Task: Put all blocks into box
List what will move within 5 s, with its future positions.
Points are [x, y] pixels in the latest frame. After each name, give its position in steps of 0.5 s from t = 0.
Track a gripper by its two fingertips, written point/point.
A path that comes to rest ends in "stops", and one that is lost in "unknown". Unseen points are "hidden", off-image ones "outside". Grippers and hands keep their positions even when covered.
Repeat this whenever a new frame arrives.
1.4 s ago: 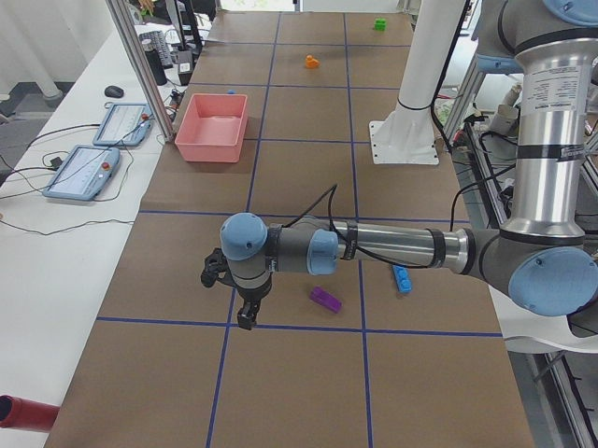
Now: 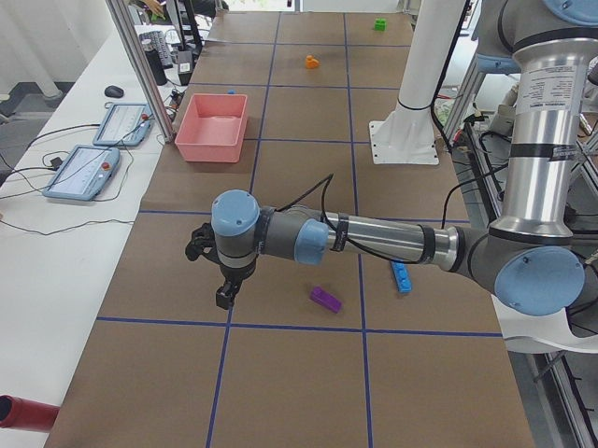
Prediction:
orange block: [311, 63] [311, 63] [311, 63] [310, 62] [309, 60] [302, 60] [266, 65] [230, 69] [228, 84] [230, 101] [232, 117]
robot's right gripper: [290, 7]/[285, 0] [297, 37]/[289, 30] [305, 53]/[298, 46] [309, 63]/[303, 57] [315, 66]/[312, 63] [305, 62]/[303, 59] [266, 64]/[265, 61] [228, 72]/[228, 69] [215, 90]/[216, 86] [223, 105]/[224, 94] [223, 95]/[224, 82]

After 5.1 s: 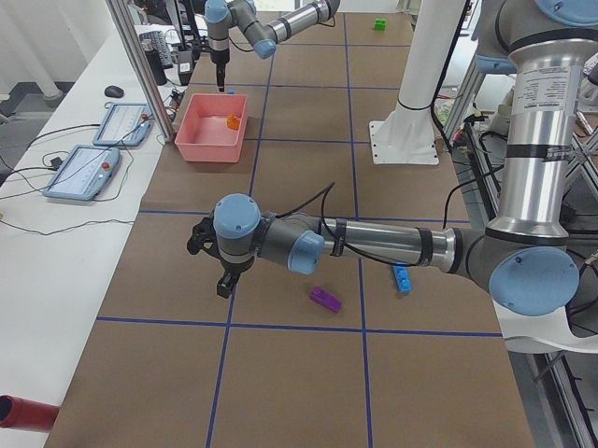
purple block: [325, 300] [325, 300] [325, 300] [325, 300] [325, 299] [321, 288] [318, 276] [310, 254] [278, 183] [250, 151] [222, 118]
robot's left gripper: [231, 290]/[247, 261] [267, 297]/[284, 270] [290, 308]/[308, 285] [305, 312]/[322, 289] [310, 305]/[325, 282] [314, 305]/[327, 286] [317, 299]/[323, 291] [302, 253]/[306, 245] [273, 187]/[274, 178] [239, 129]/[239, 122] [213, 112]/[212, 106]
robot's right gripper: [223, 90]/[224, 77] [234, 73]/[234, 61] [257, 51]/[255, 40] [275, 41]/[272, 31] [279, 40]/[276, 29] [279, 40]/[276, 30] [279, 41]/[276, 31] [274, 44]/[271, 33] [266, 48]/[264, 38] [256, 58]/[254, 48] [254, 61]/[251, 51]

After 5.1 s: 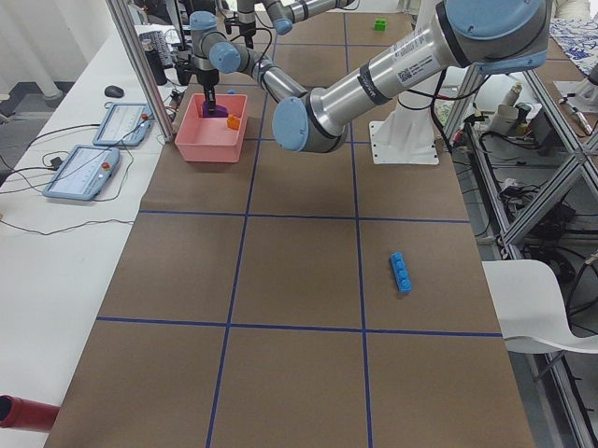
small blue block: [231, 93] [231, 93] [231, 93] [231, 93] [231, 93] [231, 93] [225, 89] [215, 81] [205, 74] [204, 93] [207, 100]
robot's left gripper: [212, 114]/[211, 109] [214, 120]/[213, 111] [204, 126]/[206, 109] [184, 178]/[194, 158] [187, 196]/[198, 175] [188, 197]/[199, 175] [189, 197]/[200, 176] [206, 211]/[216, 189] [214, 213]/[225, 190] [215, 213]/[225, 191] [219, 214]/[229, 191]
robot's right gripper: [253, 62]/[250, 52] [244, 68]/[242, 57] [236, 74]/[235, 64] [230, 88]/[231, 79] [232, 96]/[233, 86] [233, 98]/[234, 91] [233, 97]/[233, 93] [221, 77]/[222, 74] [207, 76]/[210, 73] [205, 95]/[208, 92] [205, 92]/[212, 81]

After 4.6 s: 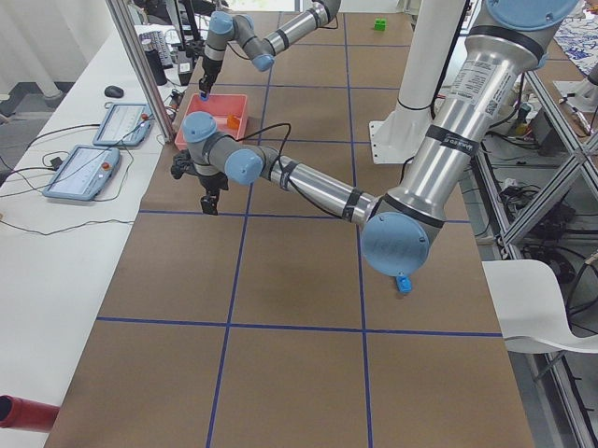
small blue block: [204, 95] [207, 101] [211, 106] [214, 111] stops
long blue block: [401, 273] [401, 273] [401, 273] [401, 273] [401, 273] [401, 273] [401, 273] [402, 272] [404, 272] [401, 266] [378, 236]
robot's left gripper: [215, 213]/[225, 191] [221, 214]/[231, 191] [247, 208]/[256, 184] [293, 213]/[302, 190] [339, 243]/[352, 223] [374, 264]/[391, 248] [393, 271]/[411, 256] [397, 272]/[414, 259] [397, 275]/[412, 263] [399, 273]/[408, 265] [391, 258]/[398, 253]
robot's right gripper: [205, 96]/[209, 93] [205, 90]/[212, 78] [217, 67]/[221, 55] [251, 41]/[252, 31] [278, 30]/[278, 20] [284, 29]/[283, 19] stops

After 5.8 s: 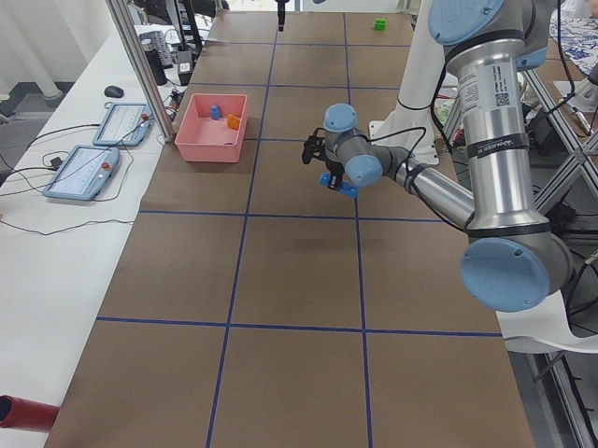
long blue block: [338, 185] [291, 153] [244, 122] [217, 110] [214, 121] [212, 133] [211, 138] stops
robot's left gripper: [333, 187]/[336, 179] [282, 140]/[284, 132] [236, 114]/[238, 107] [205, 110]/[206, 104] [205, 115]/[205, 103] [212, 115]/[214, 97] [225, 130]/[231, 112] [241, 164]/[252, 146] [249, 218]/[266, 199] [249, 234]/[268, 215] [250, 232]/[269, 214]
robot's right gripper: [283, 31]/[282, 21] [283, 31]/[282, 21] [283, 31]/[282, 21] [283, 31]/[282, 21] [284, 30]/[282, 20] [288, 17]/[286, 8] [309, 9]/outside [331, 9]/[327, 0] [349, 12]/[346, 4] [369, 16]/[368, 9] [383, 23]/[383, 16]

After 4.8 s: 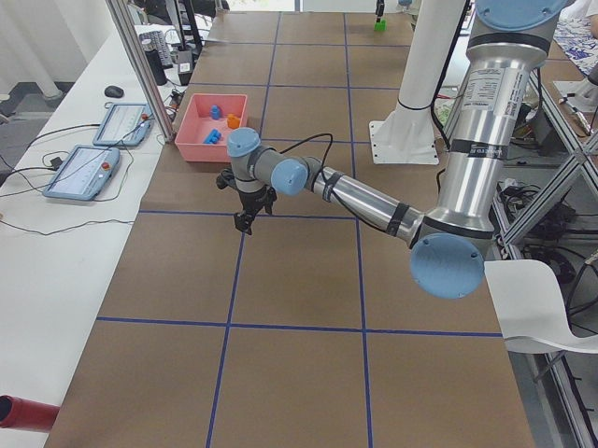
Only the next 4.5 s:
green block: [379, 24] [379, 24] [379, 24] [379, 25] [379, 25] [379, 25] [376, 25] [366, 26] [341, 21] [306, 12]
robot's right gripper: [380, 22]/[379, 14] [385, 24]/[384, 17] [382, 24]/[381, 19] [379, 24]/[379, 20] [378, 24]/[378, 20] [378, 24]/[377, 21] [376, 24]/[376, 21] [367, 24]/[367, 21] [341, 21]/[341, 19] [303, 10]/[303, 8]

